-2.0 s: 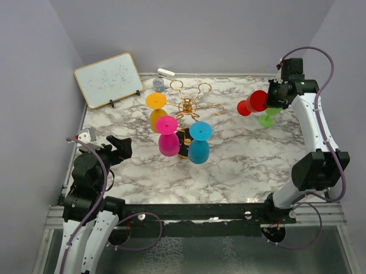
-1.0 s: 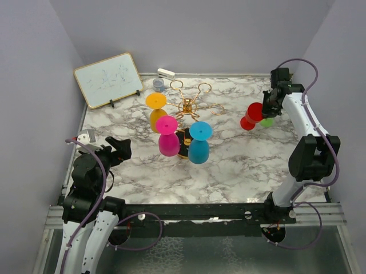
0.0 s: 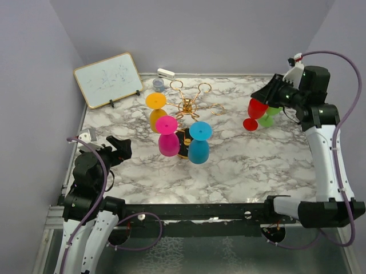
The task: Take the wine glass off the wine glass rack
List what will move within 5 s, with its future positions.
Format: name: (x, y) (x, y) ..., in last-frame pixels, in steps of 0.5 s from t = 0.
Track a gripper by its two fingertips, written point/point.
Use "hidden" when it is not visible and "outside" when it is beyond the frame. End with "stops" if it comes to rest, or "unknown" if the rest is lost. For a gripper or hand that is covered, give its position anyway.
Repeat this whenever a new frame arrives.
blue wine glass: (199, 146) (199, 146) (199, 146) (199, 146) (197, 144) (201, 133) (198, 132) (195, 130) (190, 130) (187, 132) (201, 139)
robot's right gripper: (252, 95)/(254, 96) (227, 127)/(228, 127) (215, 131)/(217, 132) (209, 131)/(210, 131) (205, 131)/(206, 131) (205, 127)/(206, 127) (204, 123)/(204, 123) (200, 121)/(200, 121) (195, 119)/(195, 120) (190, 125)/(190, 125) (202, 139)/(203, 139)

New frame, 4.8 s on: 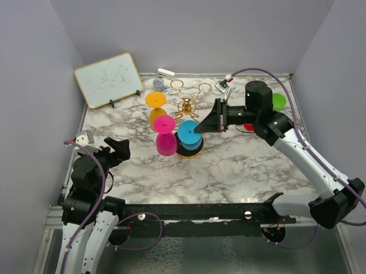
blue wine glass: (190, 137) (216, 142) (245, 82) (221, 63) (183, 81) (169, 101) (165, 114) (158, 125) (157, 132) (159, 137) (161, 136)
robot's left gripper: (110, 146)/(127, 140) (115, 143)/(131, 138) (135, 127)/(147, 122) (154, 130)/(155, 121) (155, 129)/(155, 119) (155, 133)/(153, 126) (155, 131)/(155, 131) (137, 128)/(137, 128) (131, 137)/(131, 137) stops
robot's right gripper: (195, 130)/(195, 131) (219, 146)/(219, 145) (235, 105)/(235, 104) (215, 92)/(215, 91) (178, 116)/(179, 115) (164, 137)/(164, 136) (166, 142)/(169, 136) (207, 124)/(211, 119) (221, 108)/(223, 106) (181, 97)/(186, 93) (206, 39)/(208, 38)

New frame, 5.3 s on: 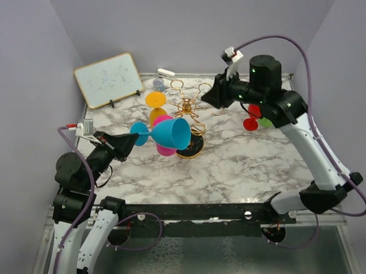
blue wine glass: (166, 134) (174, 125) (177, 119) (179, 113) (185, 103) (210, 75) (240, 55) (283, 69) (298, 89) (294, 101) (289, 112)
robot's left gripper: (138, 133)/(138, 133) (147, 123)/(147, 123) (149, 116)/(150, 116) (151, 110)/(151, 110) (150, 106)/(152, 106) (132, 108)/(149, 107) (116, 128)/(130, 127) (118, 138)/(131, 135) (118, 139)/(131, 137) (117, 141)/(129, 138) (116, 141)/(128, 138)
robot's right gripper: (203, 97)/(207, 93) (207, 109)/(211, 102) (202, 112)/(205, 106) (200, 111)/(203, 105) (192, 103)/(192, 103) (214, 85)/(215, 85) (255, 49)/(256, 49) (289, 76)/(290, 77) (309, 94)/(310, 95) (302, 108)/(303, 108) (298, 117)/(300, 118)

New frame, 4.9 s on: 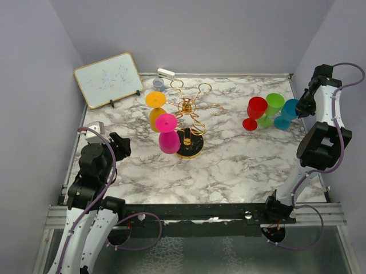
magenta wine glass: (169, 137) (169, 137) (169, 137) (169, 137) (169, 137) (169, 137) (168, 136) (168, 133) (168, 129) (169, 125) (163, 122)
robot's left gripper: (116, 141)/(128, 138) (116, 141)/(128, 138) (117, 141)/(128, 139) (124, 136)/(139, 132) (149, 123)/(157, 117) (157, 123)/(162, 117) (161, 121)/(161, 121) (161, 119)/(161, 119) (161, 115)/(161, 114) (161, 111)/(161, 111) (155, 106)/(155, 106)
robot's right gripper: (298, 117)/(299, 117) (298, 112)/(304, 115) (302, 92)/(306, 96) (254, 97)/(257, 97) (243, 108)/(244, 108) (238, 107)/(239, 106) stops

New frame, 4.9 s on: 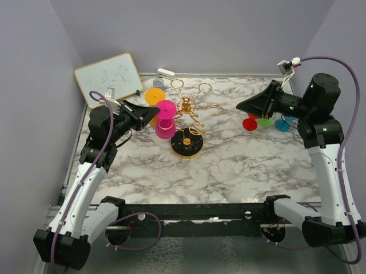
magenta wine glass: (165, 123) (152, 121) (156, 105) (174, 79) (201, 75) (211, 73) (213, 74) (220, 74) (230, 77) (235, 77) (231, 71)
robot's left gripper: (157, 108)/(158, 108) (146, 109)/(146, 109) (141, 101)/(141, 101) (166, 73)/(166, 73) (201, 70)/(201, 70) (203, 74)/(203, 74) (206, 74)/(206, 74) (211, 74)/(213, 75) (188, 91)/(197, 93) (197, 110)/(202, 105) (205, 99)/(208, 92)
robot's right gripper: (237, 105)/(238, 104) (235, 103)/(236, 102) (227, 110)/(226, 108) (221, 93)/(219, 88) (217, 76)/(217, 72) (226, 74)/(229, 69) (225, 82)/(227, 77) (224, 84)/(224, 84) (233, 114)/(233, 113) (227, 99)/(228, 98) (225, 98)/(226, 97)

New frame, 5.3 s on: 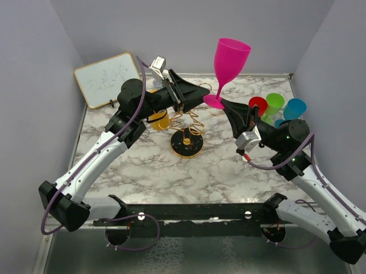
magenta wine glass: (229, 68) (226, 71) (219, 102) (196, 117) (178, 128) (183, 127) (185, 124) (189, 122) (193, 120) (211, 88) (218, 60)
robot's left gripper: (206, 96)/(208, 89) (208, 94)/(208, 94) (187, 96)/(188, 96) (159, 111)/(159, 111) (143, 123)/(144, 123) (150, 121)/(150, 121) (152, 118)/(152, 118) (157, 115)/(158, 115) (152, 115)/(160, 115) (123, 121)/(135, 119) (122, 132)/(136, 130)
robot's right gripper: (220, 101)/(221, 100) (217, 103)/(218, 101) (227, 117)/(231, 111) (228, 99)/(228, 99) (215, 111)/(219, 104) (209, 115)/(212, 108) (207, 119)/(210, 112) (205, 119)/(207, 115) (209, 114)/(209, 113) (240, 84)/(240, 84) (252, 53)/(253, 53)

